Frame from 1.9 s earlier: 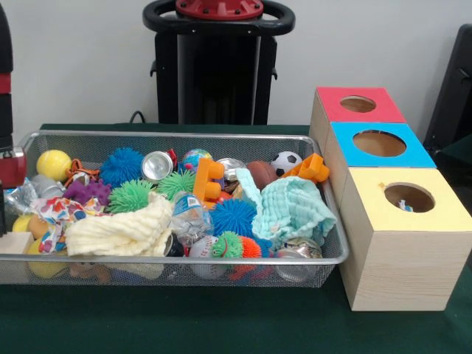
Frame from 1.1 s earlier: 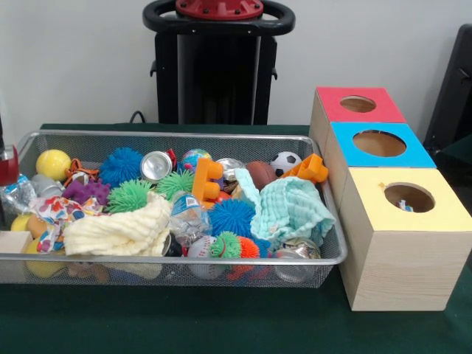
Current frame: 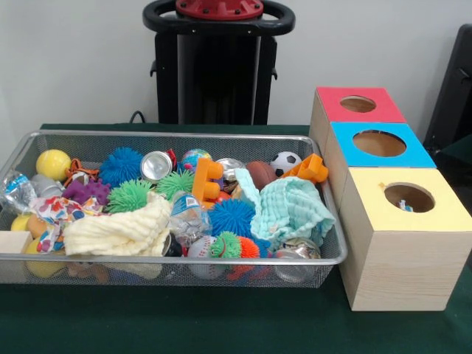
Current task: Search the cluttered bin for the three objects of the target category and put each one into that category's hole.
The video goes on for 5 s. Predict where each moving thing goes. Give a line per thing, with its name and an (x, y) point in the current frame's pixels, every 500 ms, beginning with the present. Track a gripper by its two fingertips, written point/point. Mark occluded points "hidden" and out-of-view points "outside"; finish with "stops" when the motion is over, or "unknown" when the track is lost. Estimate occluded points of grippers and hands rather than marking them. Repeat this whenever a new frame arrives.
robot gripper: outside outside outside outside outside outside outside (43, 142)/(53, 143) (55, 136)/(66, 137) (39, 131)/(49, 134) (27, 133)/(37, 136)

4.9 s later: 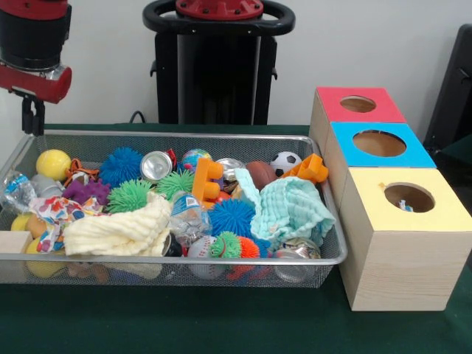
robot gripper: (28, 133)/(38, 135) (23, 135)/(33, 138) (29, 149)/(39, 151) (48, 172)/(58, 174) (55, 179)/(64, 181) (41, 178)/(52, 180) (40, 177)/(50, 180) (29, 194)/(40, 196) (24, 226)/(35, 227) (37, 252)/(48, 253) (37, 254)/(49, 255)

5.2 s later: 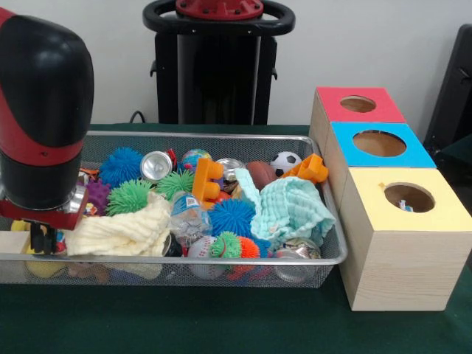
robot gripper: (37, 252)/(49, 254) (26, 222)/(38, 224) (22, 197)/(34, 199) (9, 182)/(21, 185) (4, 176)/(16, 179) (43, 172)/(54, 175) (78, 165)/(89, 166) (79, 160)/(89, 161) (69, 161)/(83, 164) (58, 163)/(81, 168) (48, 164)/(88, 173)

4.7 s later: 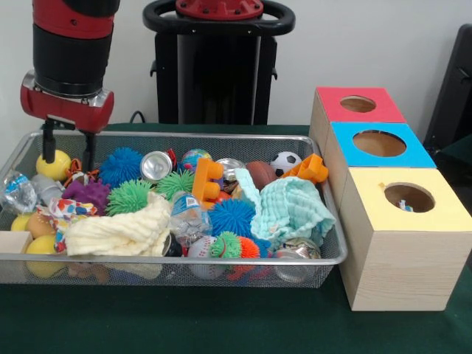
robot gripper: (49, 162)/(87, 171) (48, 165)/(88, 175) (45, 169)/(85, 179) (22, 176)/(63, 188) (26, 182)/(65, 193) (29, 186)/(67, 198) (35, 190)/(73, 201) (41, 195)/(79, 204) (47, 197)/(85, 204) (67, 201)/(105, 206) (71, 206)/(110, 212)

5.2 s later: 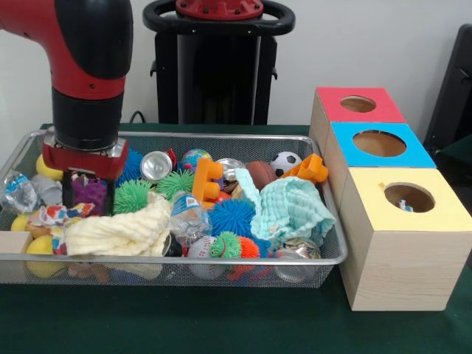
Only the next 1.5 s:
colorful polka-dot cloth: (59, 221) (49, 224) (43, 224) (38, 223)
robot gripper: (68, 209)/(108, 216) (51, 216)/(89, 221) (47, 220)/(73, 225) (51, 223)/(63, 226)

